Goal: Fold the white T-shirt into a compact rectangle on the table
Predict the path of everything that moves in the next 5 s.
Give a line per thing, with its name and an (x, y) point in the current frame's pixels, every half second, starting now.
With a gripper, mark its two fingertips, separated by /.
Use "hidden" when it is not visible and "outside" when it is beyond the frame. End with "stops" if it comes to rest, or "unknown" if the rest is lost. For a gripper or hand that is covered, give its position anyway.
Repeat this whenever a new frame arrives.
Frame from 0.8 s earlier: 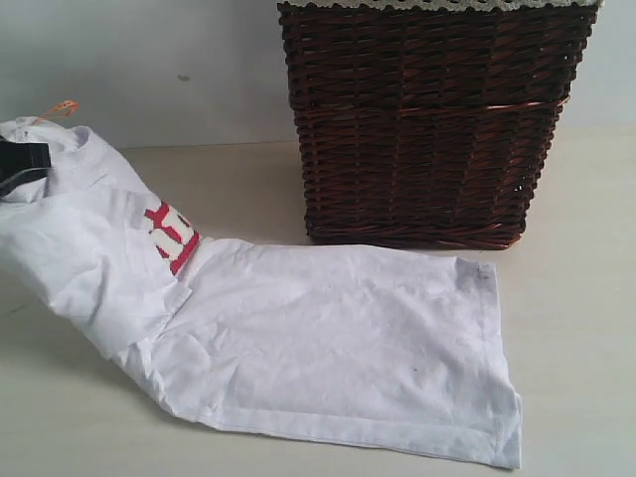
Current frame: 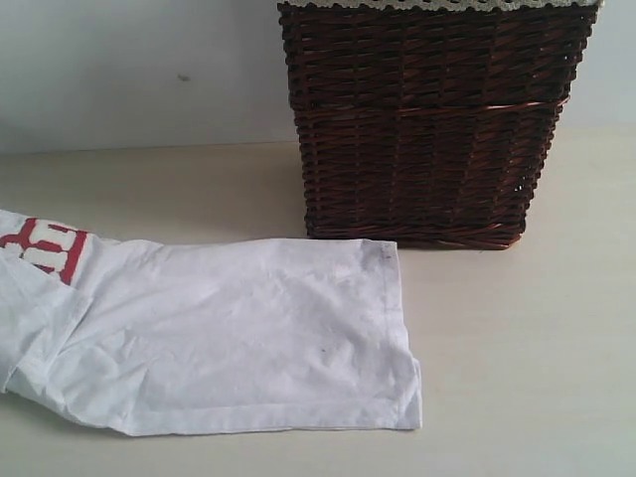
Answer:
white T-shirt: (169, 328) (123, 342) (177, 325) (283, 357) (307, 371) (308, 370) (310, 372) stops
robot's left gripper: outside outside (88, 153)/(96, 154) (335, 335)/(341, 341) (364, 302)/(428, 364) (334, 359)/(344, 373) (324, 392)/(324, 392) (380, 390)/(381, 390) (133, 170)/(133, 170) outside outside

